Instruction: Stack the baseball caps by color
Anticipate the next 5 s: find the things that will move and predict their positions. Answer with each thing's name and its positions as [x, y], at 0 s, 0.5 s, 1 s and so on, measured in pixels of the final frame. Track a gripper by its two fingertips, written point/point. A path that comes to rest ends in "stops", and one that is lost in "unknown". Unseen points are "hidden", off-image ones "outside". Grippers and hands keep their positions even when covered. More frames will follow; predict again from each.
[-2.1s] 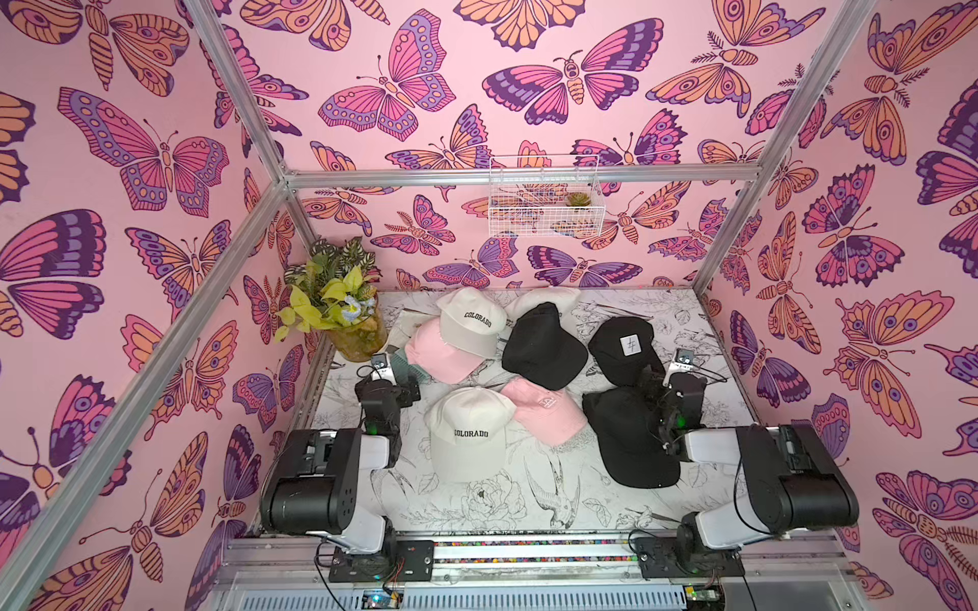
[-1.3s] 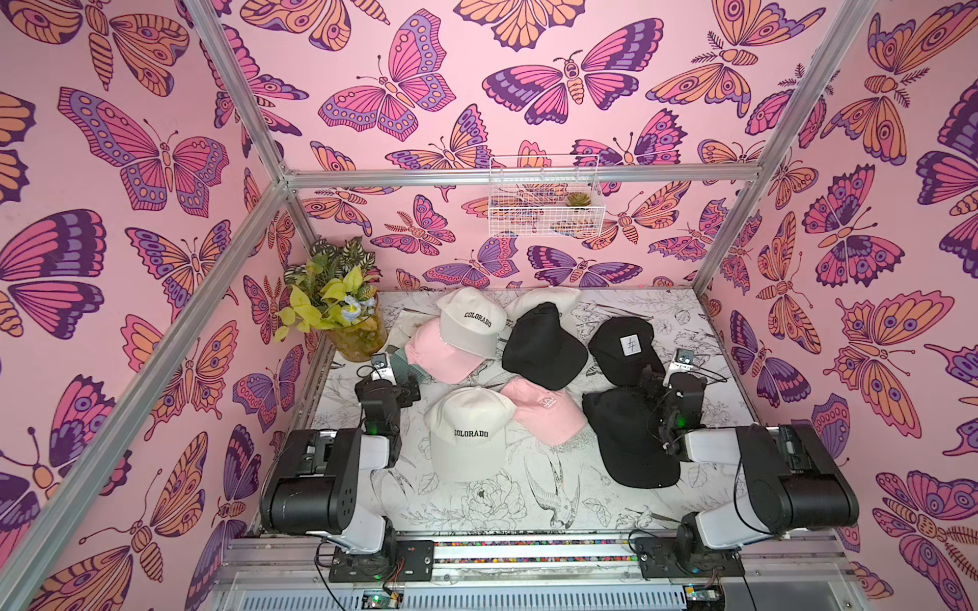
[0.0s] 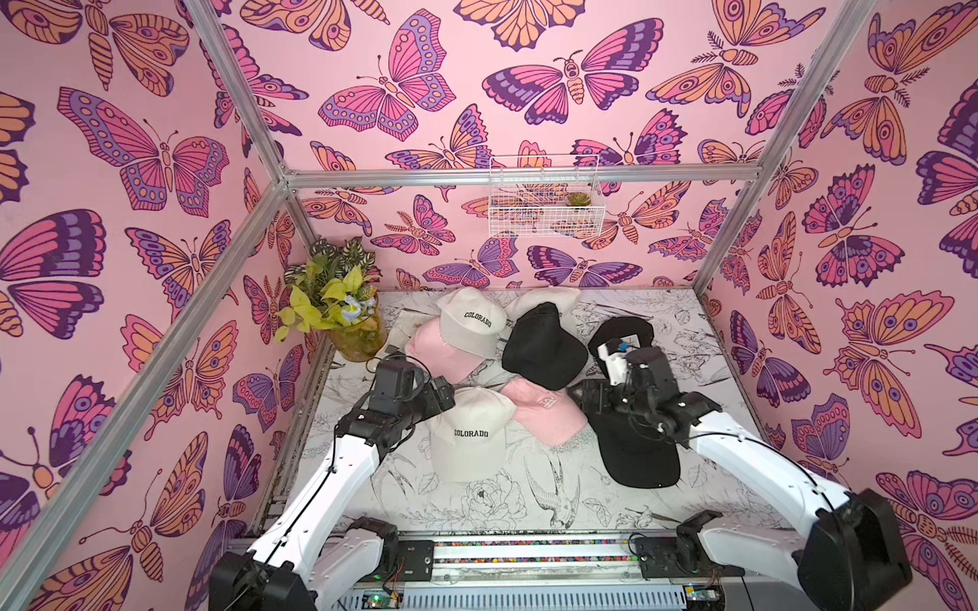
white Colorado cap: [469, 432] [471, 432] [478, 432] [481, 432] [484, 426] [494, 404] [505, 376] [516, 349] stops
pink cap: [544, 409] [544, 408] [561, 404] [572, 402] stops
plain black cap: [631, 437] [634, 436] [648, 436] [657, 436] stops
plain black cap: [544, 347] [544, 345] [554, 339] stops
robot's left gripper: [417, 404]/[451, 388] [439, 432]/[470, 417] [457, 435]/[485, 420] [457, 428]/[485, 415] [457, 433]/[485, 418] [464, 396]/[485, 376] [478, 375]/[489, 351] [494, 347]/[496, 344] stops
robot's right gripper: [569, 391]/[600, 390] [526, 424]/[555, 404] [549, 404]/[583, 389] [514, 392]/[543, 384] [496, 416]/[506, 412] [537, 353]/[539, 353] [542, 336]/[543, 337] [538, 342]/[540, 344] [569, 340]/[574, 354] [543, 331]/[541, 346] [552, 327]/[546, 342]

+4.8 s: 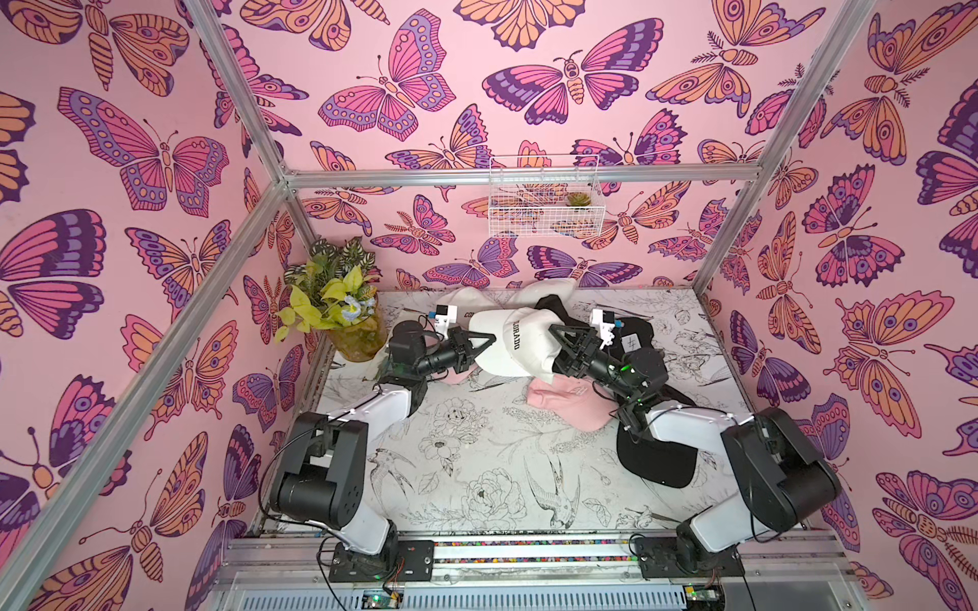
white Colorado cap: [516, 342] [521, 347] [520, 354] [520, 355] [523, 361] [532, 385] [541, 408] [534, 425] [529, 430] stops
robot's left gripper: [495, 339]/[496, 338] [500, 343]/[501, 342] [496, 354]/[496, 353] [498, 354]/[499, 353] [499, 358]/[499, 357] [458, 360]/[481, 350] [486, 364]/[503, 393] [512, 397]/[519, 437] [513, 398]/[517, 441] [521, 411]/[519, 438] [519, 424]/[519, 425]
robot's right gripper: [550, 328]/[545, 344] [540, 321]/[535, 337] [547, 324]/[541, 334] [540, 334]/[539, 338] [546, 340]/[546, 341] [555, 344]/[556, 343] [545, 424]/[545, 421] [545, 445]/[543, 442] stops

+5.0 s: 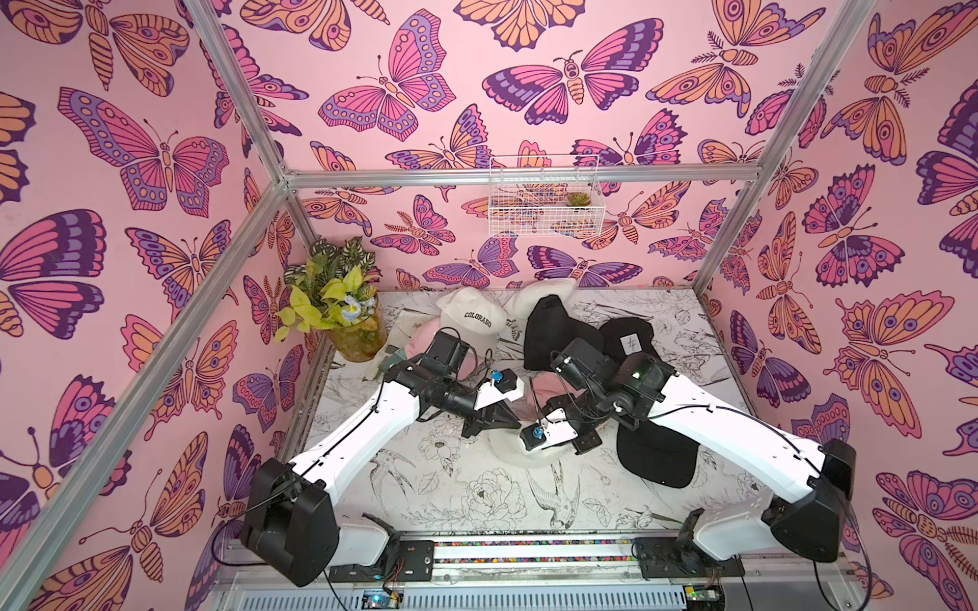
white Colorado cap: [527, 435] [512, 441] [520, 438] [512, 451] [504, 438] [500, 429] [499, 424] stops
robot's left gripper: [519, 424]/[519, 425] [512, 411]/[512, 413] [509, 414]/[509, 415] [501, 413]/[501, 414] [485, 400]/[486, 400] [477, 384]/[479, 384] [448, 370]/[478, 361] [449, 425]/[478, 409] [463, 445]/[490, 428] [456, 436]/[483, 418] [442, 377]/[465, 356]
robot's right gripper: [543, 448]/[542, 445] [557, 464]/[547, 441] [564, 450]/[560, 439] [543, 441]/[541, 438] [530, 428]/[530, 422] [529, 405]/[529, 396] [525, 397]/[540, 373] [527, 393]/[554, 383] [515, 414]/[541, 406] [521, 396]/[550, 390] [537, 355]/[569, 357]

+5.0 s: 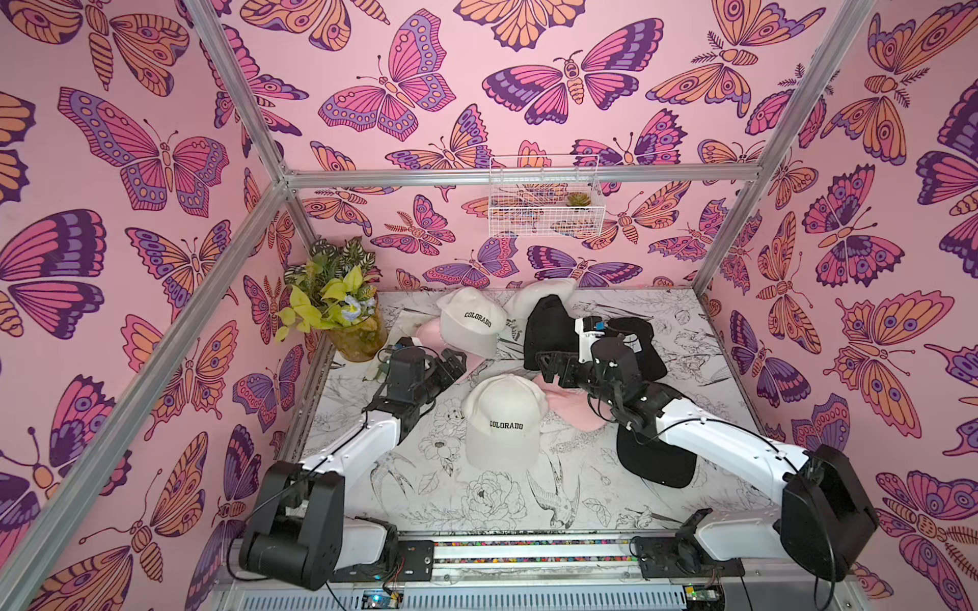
white Colorado cap: [471, 321] [471, 321] [471, 321] [471, 320] [457, 302] [479, 309] [505, 324] [521, 336] [532, 345] stops
robot's left gripper: [442, 377]/[465, 356] [451, 353]/[461, 341] [457, 346]/[467, 333] [471, 345]/[477, 338] [459, 329]/[460, 328] [465, 329]/[466, 328] [490, 349]/[491, 349] [495, 355]/[495, 355] [503, 363]/[503, 363] stops
robot's right gripper: [537, 355]/[569, 357] [549, 339]/[579, 344] [564, 349]/[596, 353] [563, 350]/[595, 355] [565, 355]/[596, 362] [555, 349]/[582, 353] [559, 330]/[573, 337] [580, 323]/[591, 330] [577, 328]/[587, 337] [564, 331]/[566, 335] [568, 334]/[568, 333]

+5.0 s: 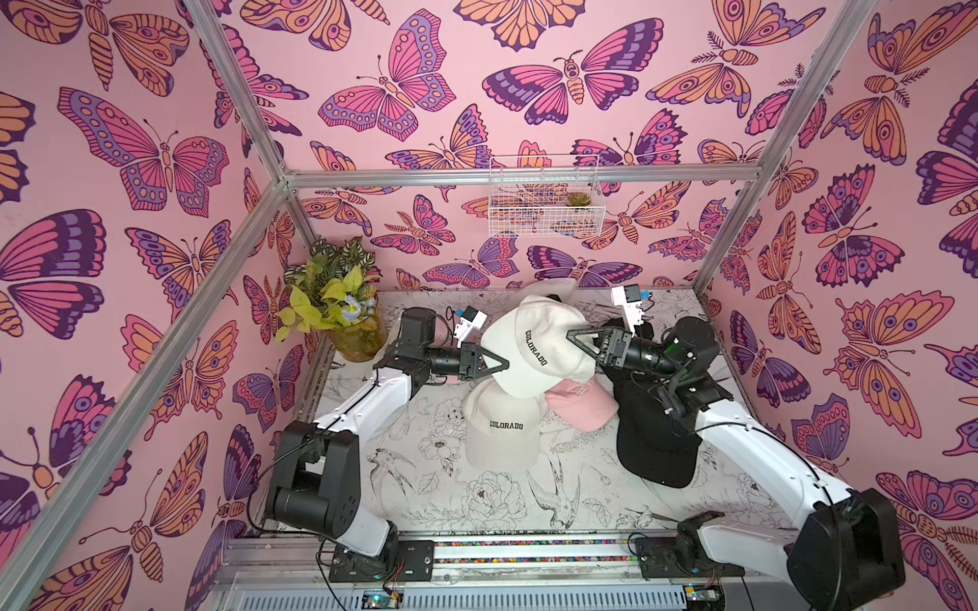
white Colorado cap: [538, 347] [538, 347] [542, 351] [561, 370] [564, 391] [556, 422] [555, 450] [557, 457] [560, 462] [559, 461] [544, 454]
robot's left gripper: [508, 365]/[508, 365] [508, 365]/[509, 365] [510, 365]/[510, 365] [499, 360]/[508, 356] [469, 336]/[495, 342] [502, 362]/[511, 396] [526, 403]/[530, 433] [532, 423]/[533, 451] [539, 430]/[539, 451] [535, 428]/[535, 443] [533, 434]/[533, 435]
robot's right gripper: [568, 334]/[568, 333] [566, 336]/[566, 336] [565, 338]/[565, 338] [568, 343]/[568, 343] [560, 359]/[561, 358] [563, 437]/[562, 435] [564, 462]/[563, 459] stops

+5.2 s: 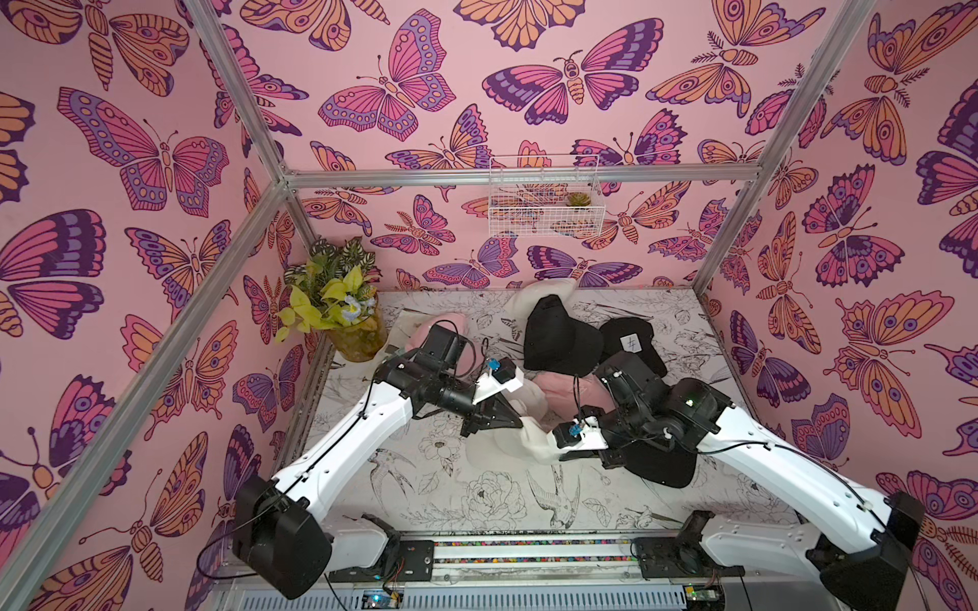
white Colorado cap: [535, 451] [518, 449] [523, 445] [518, 432] [510, 424] [507, 422] [504, 424] stops
robot's left gripper: [523, 424]/[523, 425] [515, 413]/[515, 414] [513, 412]/[513, 413] [505, 395]/[505, 396] [488, 377]/[489, 377] [485, 386]/[486, 386] [482, 387]/[483, 387] [476, 388]/[477, 388] [455, 394]/[471, 394] [438, 393]/[473, 385] [460, 424]/[489, 411]
robot's right gripper: [561, 460]/[559, 454] [569, 473]/[562, 453] [571, 459]/[569, 453] [556, 429]/[555, 428] [546, 416]/[546, 415] [542, 404]/[542, 403] [537, 406]/[538, 405] [536, 400]/[539, 399] [530, 401]/[544, 397] [525, 404]/[552, 395] [508, 419]/[535, 408]

